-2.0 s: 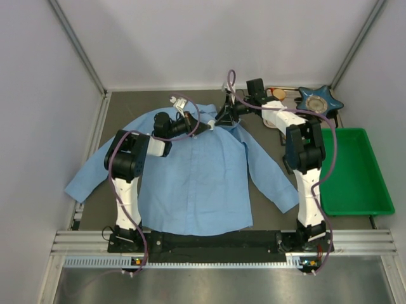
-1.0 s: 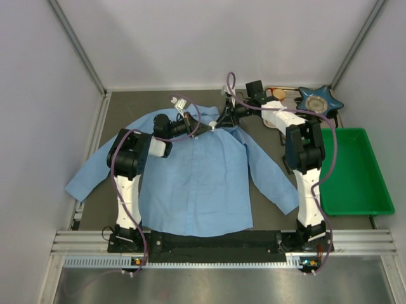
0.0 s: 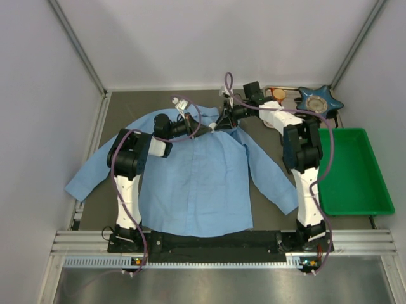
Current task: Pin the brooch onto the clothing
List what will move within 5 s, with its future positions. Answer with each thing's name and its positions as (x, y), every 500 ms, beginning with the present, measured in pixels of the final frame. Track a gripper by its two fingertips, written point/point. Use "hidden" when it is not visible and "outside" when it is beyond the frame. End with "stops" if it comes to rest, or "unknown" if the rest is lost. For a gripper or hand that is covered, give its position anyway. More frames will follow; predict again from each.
light blue shirt: (193, 172) (193, 172) (195, 173) (195, 174) (196, 175) (197, 175) (197, 176) stops
small silvery round brooch: (213, 127) (213, 127) (214, 127) (215, 129) (216, 130) (216, 131) (217, 132) (218, 133) (219, 135) stops
robot's left gripper: (212, 128)/(212, 128) (212, 129)/(212, 129) (214, 129)/(214, 129) (215, 131)/(215, 131) (215, 132)/(215, 132) (216, 133)/(216, 133) (217, 133)/(217, 133) (217, 136)/(217, 136) stops
robot's right gripper: (213, 130)/(213, 128) (212, 130)/(212, 129) (211, 135)/(211, 132) (218, 135)/(218, 132) (218, 135)/(218, 132) (218, 134)/(217, 132) (217, 134)/(217, 131) (220, 138)/(220, 135) (220, 137)/(220, 136) stops

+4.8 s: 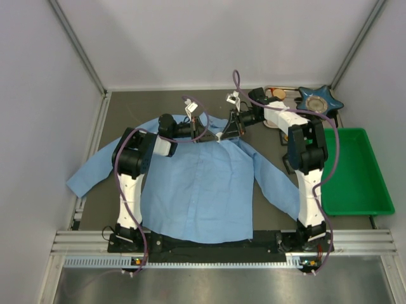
robot's left gripper: (219, 138)/(219, 138) (219, 138)/(219, 138) (219, 137)/(219, 137) (218, 136)/(218, 136) (219, 134)/(219, 134) (218, 133)/(218, 133) (217, 132)/(217, 132) (215, 133)/(215, 133) (218, 138)/(219, 139) (199, 129)/(204, 137) (185, 125)/(193, 132)
robot's right gripper: (220, 139)/(220, 139) (220, 139)/(220, 139) (220, 139)/(220, 138) (219, 137)/(220, 137) (221, 134)/(221, 134) (221, 133)/(221, 133) (221, 131)/(221, 131) (227, 127)/(229, 124) (235, 127)/(242, 125) (236, 139)/(244, 135) (270, 123)/(282, 118)

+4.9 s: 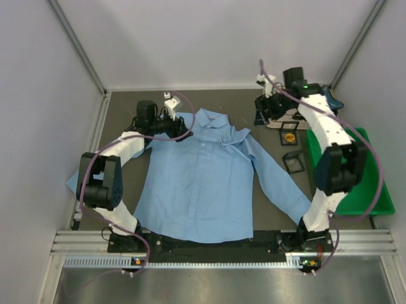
round orange and white brooch: (289, 137) (289, 137) (289, 137) (289, 137) (289, 137) (288, 135) (266, 133) (238, 131) (224, 139) (219, 147) (216, 153)
robot's left gripper: (185, 126)/(193, 133) (186, 122)/(194, 128) (186, 122)/(194, 127) (187, 120)/(194, 125) (187, 120)/(194, 125) (187, 120)/(194, 125) (188, 119)/(196, 124) (174, 109)/(186, 111) (191, 129)/(193, 131) (208, 147)/(208, 148) (212, 151)/(211, 152)
robot's right gripper: (256, 125)/(265, 118) (286, 141)/(298, 138) (285, 139)/(295, 137) (284, 138)/(294, 135) (286, 137)/(292, 135) (289, 131)/(289, 131) (280, 127)/(280, 127) (237, 125)/(237, 125) (221, 151)/(221, 151) (219, 155)/(219, 155) (219, 158)/(219, 158)

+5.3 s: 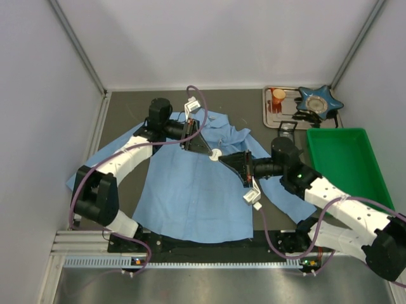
round orange and white brooch: (216, 155) (209, 141) (205, 129) (204, 122) (203, 119) (203, 120) (202, 119) (203, 123) (204, 126) (204, 127) (202, 124)
robot's left gripper: (213, 153)/(213, 153) (208, 142)/(208, 142) (201, 125)/(201, 125) (200, 118)/(200, 118) (200, 118)/(200, 118) (200, 120)/(200, 120) (200, 119)/(200, 119) (202, 124)/(202, 124) (202, 127)/(202, 127) (203, 128)/(203, 128) (200, 124)/(200, 124)
robot's right gripper: (218, 159)/(218, 159) (224, 156)/(220, 142) (221, 116)/(229, 100) (210, 118)/(213, 115) (205, 119)/(206, 118) (203, 120)/(204, 119) (203, 120)/(203, 120) (204, 124)/(204, 124) (204, 127)/(204, 127) (204, 130)/(205, 129) (206, 122)/(211, 118)

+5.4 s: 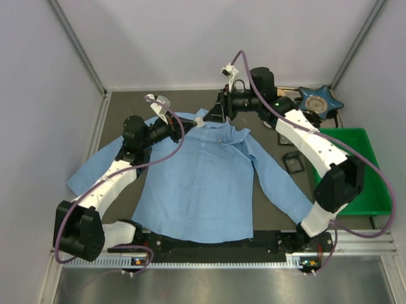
small silvery round brooch: (221, 143) (221, 143) (221, 143) (221, 143) (221, 143) (221, 143) (221, 143) (221, 143) (225, 139) (234, 133) (234, 133)
round orange and white brooch: (199, 122) (198, 120) (197, 119) (191, 121) (181, 125) (171, 129) (162, 132) (159, 133) (161, 133) (162, 133) (157, 132)
robot's left gripper: (196, 122)/(196, 122) (195, 121)/(195, 121) (195, 121)/(195, 121) (195, 121)/(195, 121) (194, 120)/(194, 120) (168, 123)/(168, 123) (158, 134)/(158, 134) stops
robot's right gripper: (203, 119)/(207, 115) (198, 122)/(204, 115) (197, 123)/(203, 116) (201, 119)/(202, 118) (200, 121)/(203, 118) (206, 132)/(213, 126) (194, 163)/(199, 157) (216, 132)/(224, 127) (226, 139)/(235, 133) (233, 120)/(237, 118) (193, 145)/(199, 134)

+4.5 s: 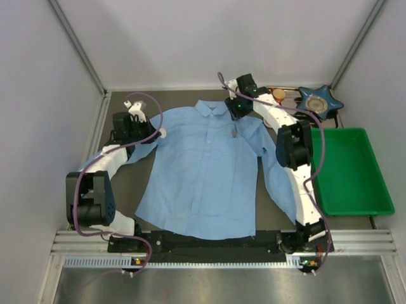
light blue shirt: (201, 171) (201, 171) (204, 172) (210, 175) stops
round orange and white brooch: (162, 133) (157, 132) (153, 132) (154, 135) (155, 138) (150, 139) (150, 139) (151, 139) (157, 139) (164, 139) (172, 139)
robot's left gripper: (160, 133)/(160, 133) (157, 132)/(157, 132) (150, 131)/(150, 131) (153, 134)/(153, 134) (155, 137)/(155, 137) (148, 139)/(148, 139) (147, 140)/(147, 140) (149, 140)/(149, 140) (169, 145)/(169, 145) (177, 139)/(177, 139) (179, 139)/(179, 139)
robot's right gripper: (232, 120)/(238, 116) (191, 148)/(196, 136) (193, 186)/(193, 178) (215, 197)/(211, 188) (193, 123)/(201, 118) (181, 142)/(189, 138) (183, 141)/(190, 138) (185, 140)/(185, 140) (188, 135)/(188, 135) stops

